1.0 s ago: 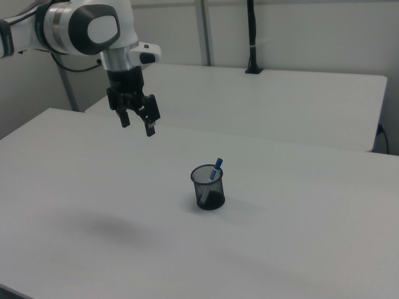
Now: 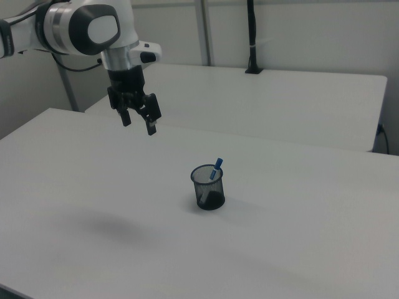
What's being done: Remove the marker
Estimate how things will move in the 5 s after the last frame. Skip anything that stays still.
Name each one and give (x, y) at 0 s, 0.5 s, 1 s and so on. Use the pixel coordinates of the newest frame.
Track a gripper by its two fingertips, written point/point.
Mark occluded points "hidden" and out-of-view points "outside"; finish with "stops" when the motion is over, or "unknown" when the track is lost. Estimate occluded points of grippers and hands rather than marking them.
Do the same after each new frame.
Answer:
blue and white marker: (211, 181) (211, 181) (211, 181) (211, 181) (211, 182) (195, 166) (179, 150) (162, 134) (155, 158) (149, 184) (148, 190)
gripper: (152, 134)/(129, 126) (181, 126)/(158, 118) (227, 145)/(207, 137) (235, 161)/(218, 155) (233, 169)/(218, 164) (226, 165)/(221, 163) (221, 129)/(217, 126) (178, 112)/(173, 110) (155, 155)/(151, 154) (160, 168)/(154, 167) (167, 168)/(154, 166)

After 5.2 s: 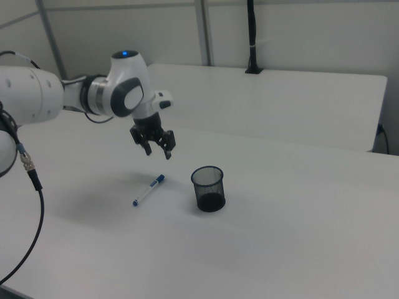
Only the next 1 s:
gripper: (168, 159)/(151, 156) (157, 135)/(132, 129) (151, 135)/(124, 129)

